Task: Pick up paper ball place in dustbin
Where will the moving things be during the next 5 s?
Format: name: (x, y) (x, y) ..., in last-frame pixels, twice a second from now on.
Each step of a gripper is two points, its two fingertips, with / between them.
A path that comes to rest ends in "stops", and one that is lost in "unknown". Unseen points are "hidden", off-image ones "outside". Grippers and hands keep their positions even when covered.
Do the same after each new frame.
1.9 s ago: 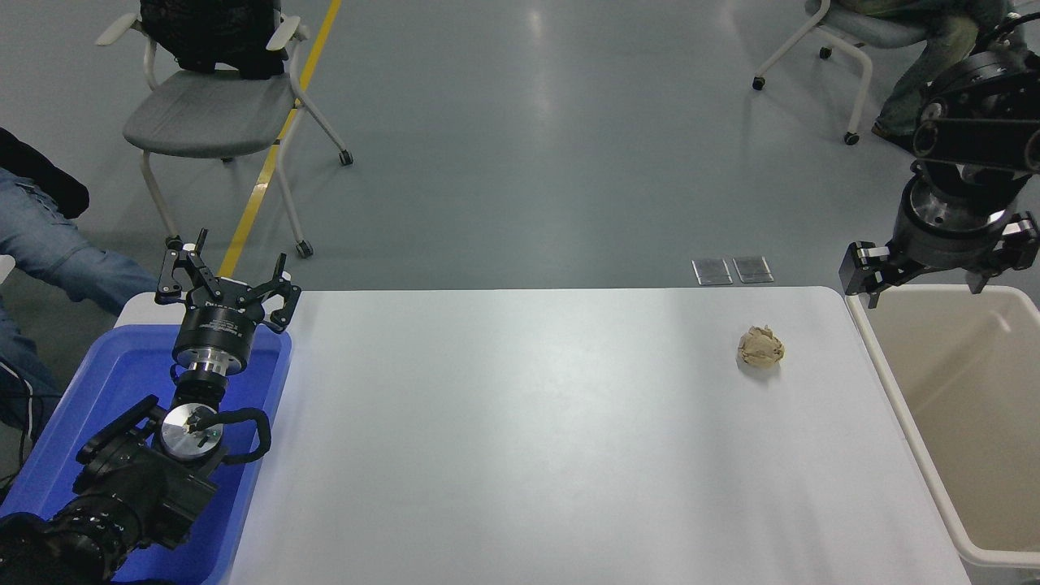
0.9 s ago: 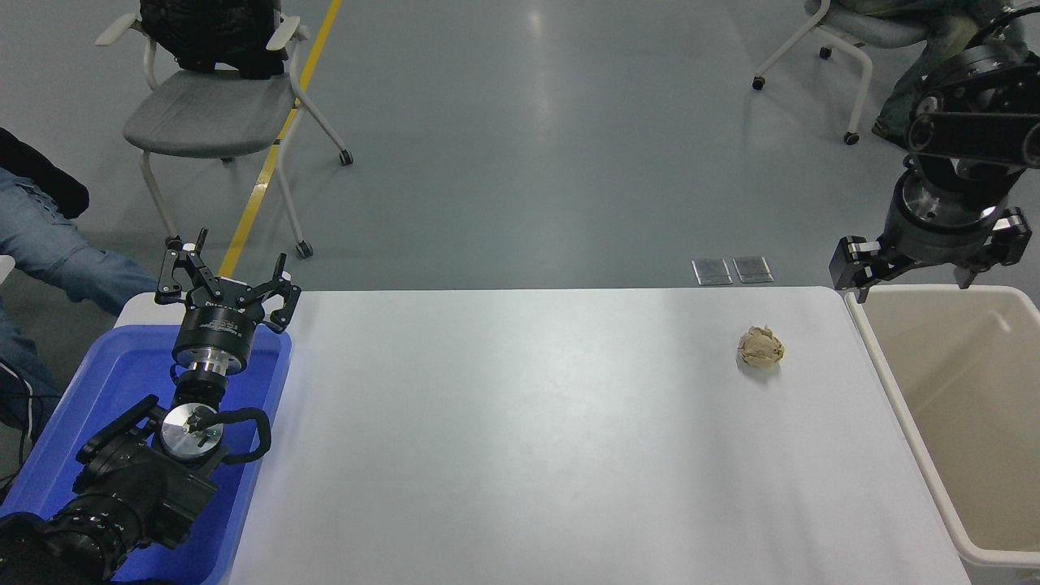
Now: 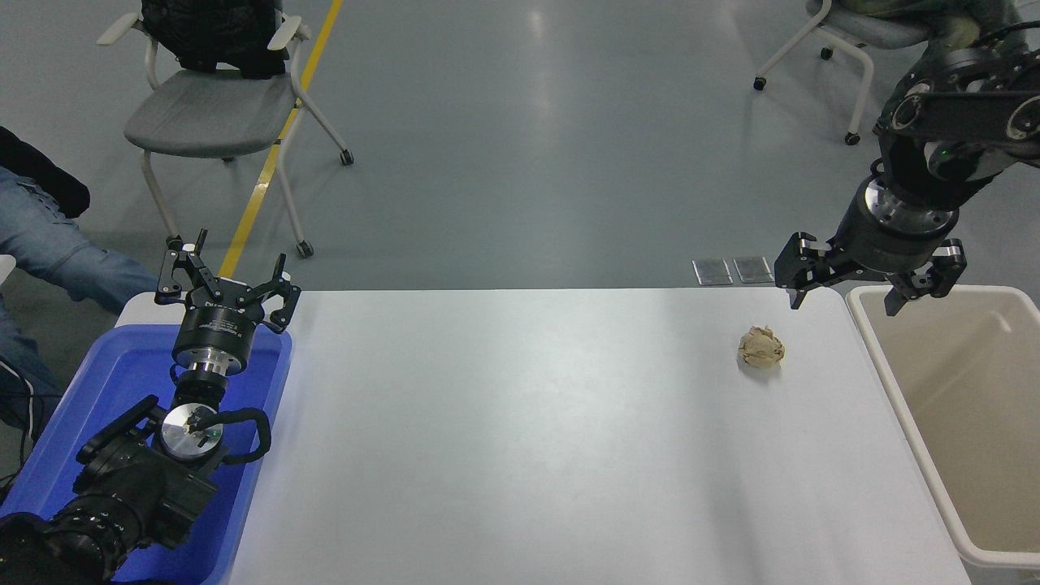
robot's right gripper: (801, 300)/(890, 307) (771, 299)/(851, 313) (765, 307)/(839, 308) (744, 310)/(811, 313) (742, 328)/(804, 338) (730, 340)/(790, 354) (725, 335)/(785, 347) (736, 341)/(790, 349) (746, 347)/(787, 353) (766, 354)/(772, 355) (772, 362)/(772, 362)

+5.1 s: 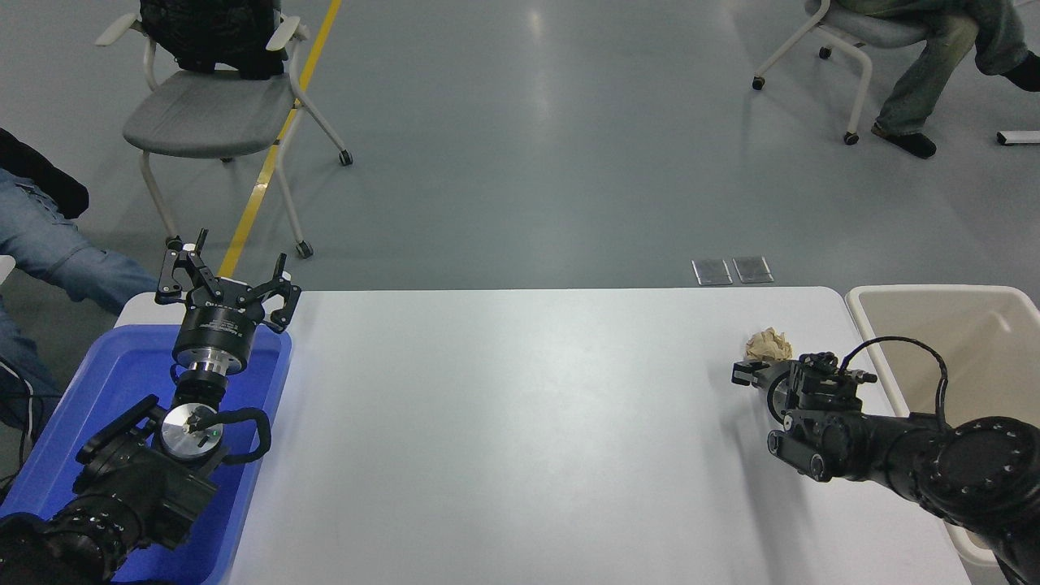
crumpled brown paper ball: (769, 348) (794, 334) (820, 323) (841, 297) (875, 226) (938, 183) (990, 188) hidden hidden hidden (1025, 392)
robot's right gripper: (773, 361)/(773, 361) (799, 335)/(799, 335) (824, 325)/(824, 325) (851, 303)/(851, 303) (886, 207)/(886, 207) (941, 161)/(941, 161) outside outside outside outside (998, 389)/outside

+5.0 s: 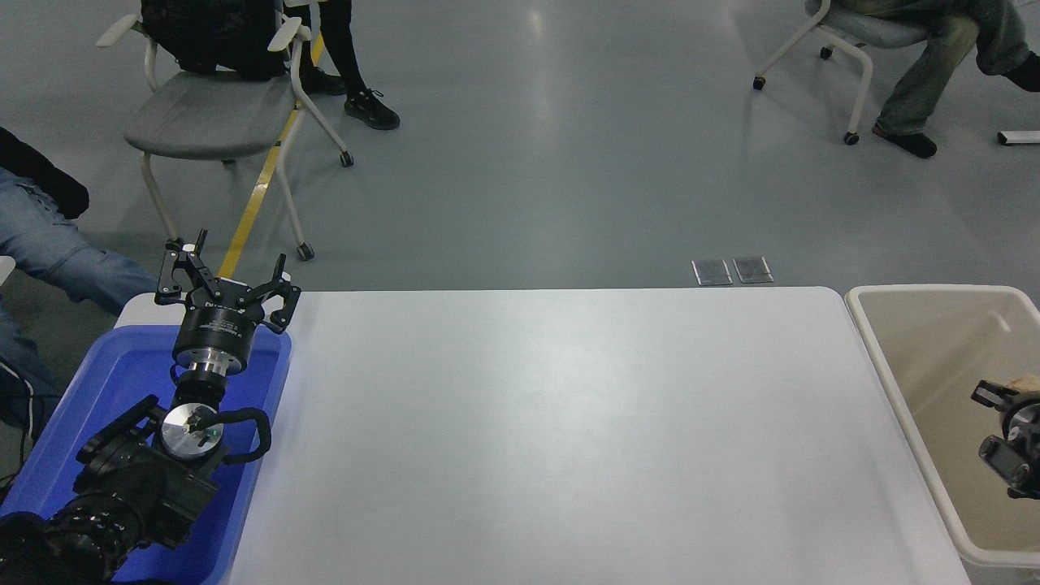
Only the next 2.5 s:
robot's right gripper: (1001, 390)/outside (990, 389)/outside (992, 344)/outside (931, 290)/(944, 352) (861, 228)/(836, 286) (851, 214)/(798, 259)

